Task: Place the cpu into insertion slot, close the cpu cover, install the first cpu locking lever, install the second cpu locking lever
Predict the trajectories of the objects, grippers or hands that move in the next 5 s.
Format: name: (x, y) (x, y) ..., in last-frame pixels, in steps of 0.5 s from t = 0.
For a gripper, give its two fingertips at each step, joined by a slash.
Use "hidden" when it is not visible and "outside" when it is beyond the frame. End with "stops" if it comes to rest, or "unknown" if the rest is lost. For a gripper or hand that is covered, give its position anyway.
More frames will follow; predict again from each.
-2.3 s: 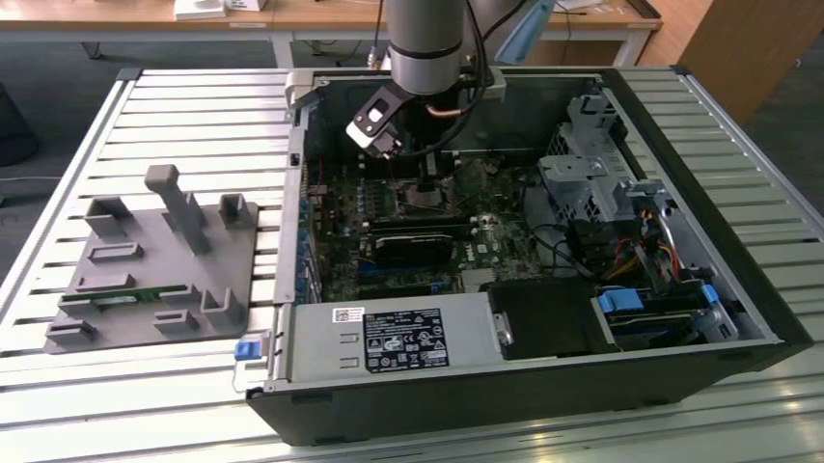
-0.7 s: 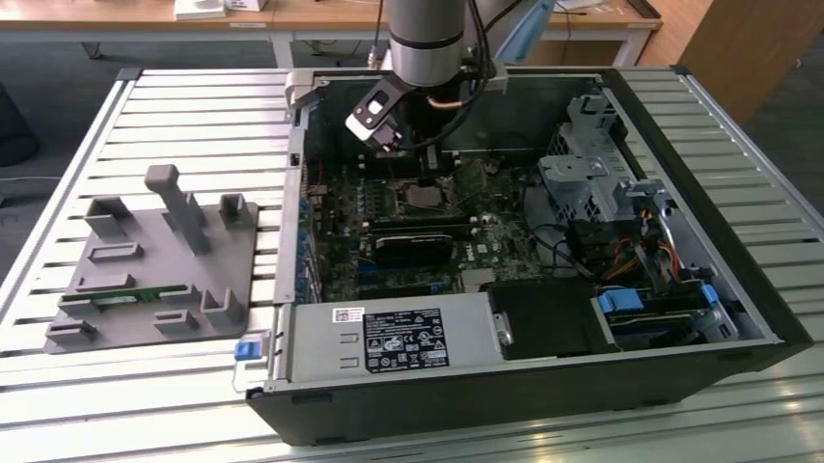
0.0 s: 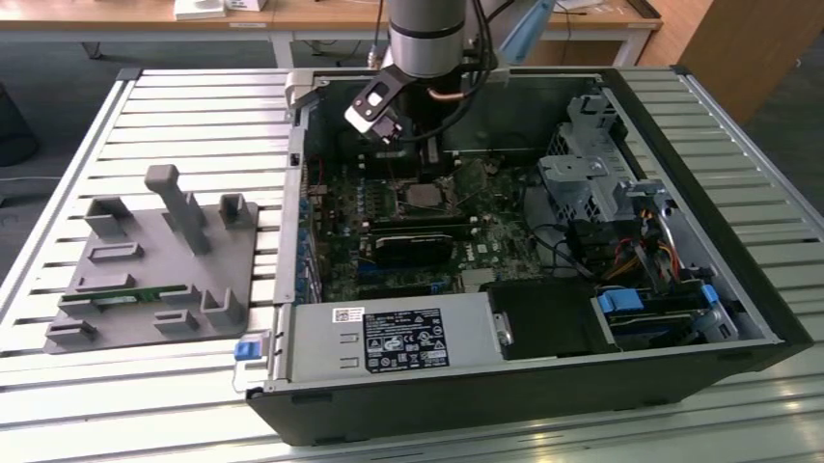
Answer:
gripper: (427, 189)/(427, 188) (428, 182)/(428, 182) (429, 183)/(428, 183) (430, 189)/(430, 189) (433, 185)/(433, 185) (435, 180)/(435, 180) (445, 180)/(445, 179) (449, 179)/(449, 179) (450, 176)/(450, 176) (461, 176)/(461, 175) (469, 176)/(469, 175)

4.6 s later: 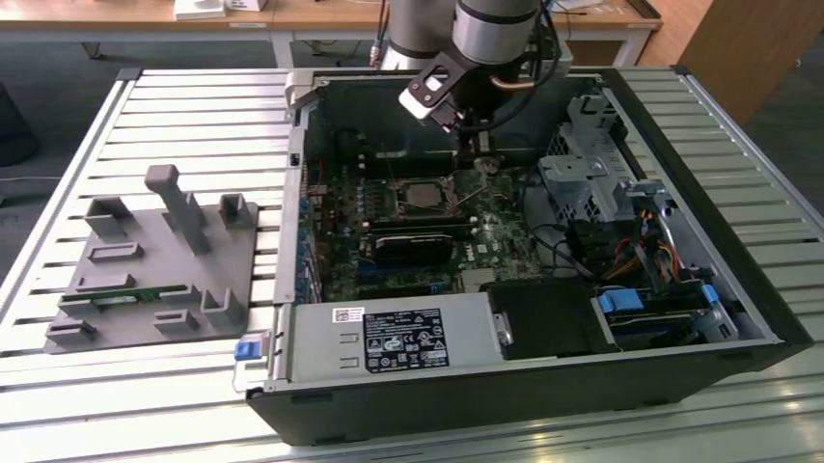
gripper: (463, 176)/(463, 175) (471, 176)/(471, 175) (473, 176)/(473, 175) (478, 176)/(478, 176) (483, 175)/(483, 175) (487, 175)/(487, 174) (491, 174)/(491, 174) (494, 174)/(494, 174) (497, 174)/(497, 174) stops

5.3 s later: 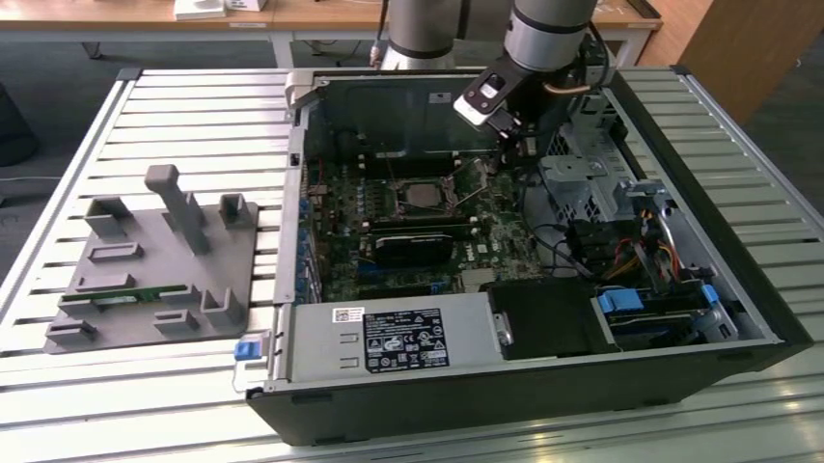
metal CPU socket cover: (466, 183) (466, 183) (465, 182) (461, 180) (456, 178) (451, 177) (448, 176) stops
gripper: (502, 176)/(502, 176) (500, 181)/(500, 180) (493, 182)/(493, 181) (484, 182)/(484, 182) (475, 183)/(475, 183) (468, 184)/(468, 183) (462, 184)/(462, 184) (458, 184)/(458, 184) stops

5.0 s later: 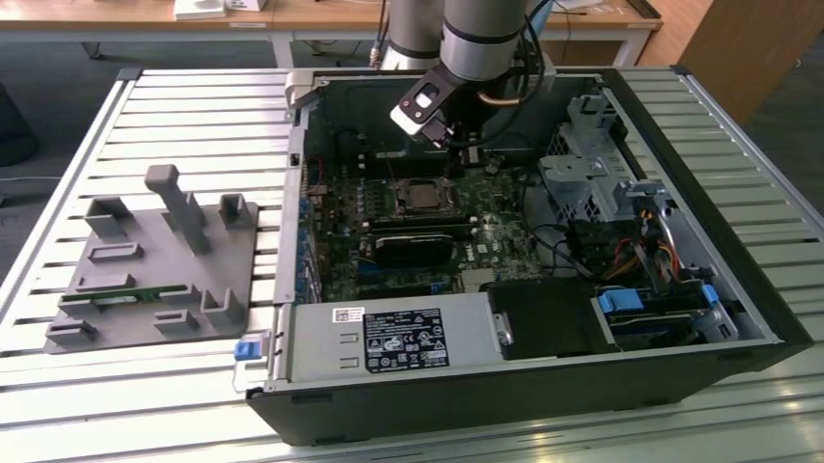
metal CPU socket cover: (444, 176) (443, 176) (440, 177) (436, 177) (433, 179) (431, 181) (428, 184) (425, 188) stops
gripper: (454, 185)/(454, 184) (454, 185)/(454, 184) (449, 185)/(449, 185) (442, 187)/(442, 187) (438, 190)/(438, 190) (430, 193)/(429, 192) (426, 196)/(426, 196) (418, 199)/(418, 199) (413, 201)/(413, 200) stops

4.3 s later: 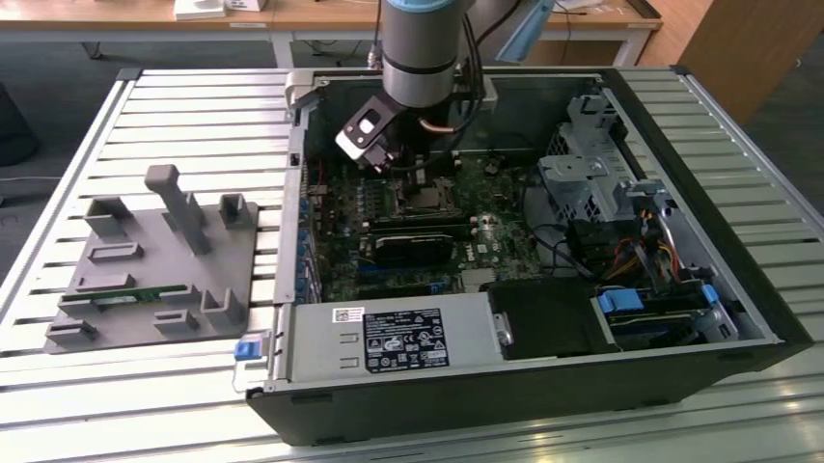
gripper: (412, 202)/(411, 202) (411, 205)/(411, 204) (411, 205)/(411, 205) (415, 205)/(415, 205) (416, 204)/(416, 203) (417, 202)/(417, 201) (421, 201)/(421, 201) (425, 201)/(425, 201) stops

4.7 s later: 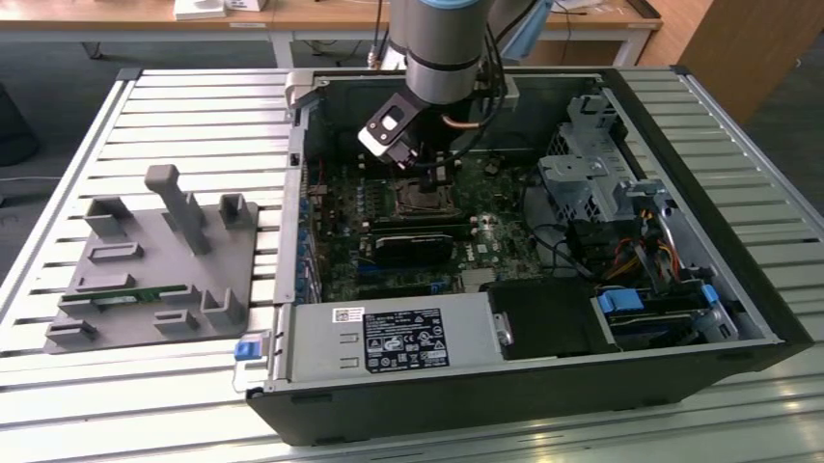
gripper: (428, 200)/(428, 199) (428, 198)/(428, 198) (428, 197)/(428, 197) (429, 196)/(428, 196) (429, 196)/(429, 195) (429, 192)/(429, 192) (430, 187)/(430, 187) (430, 182)/(430, 181) stops

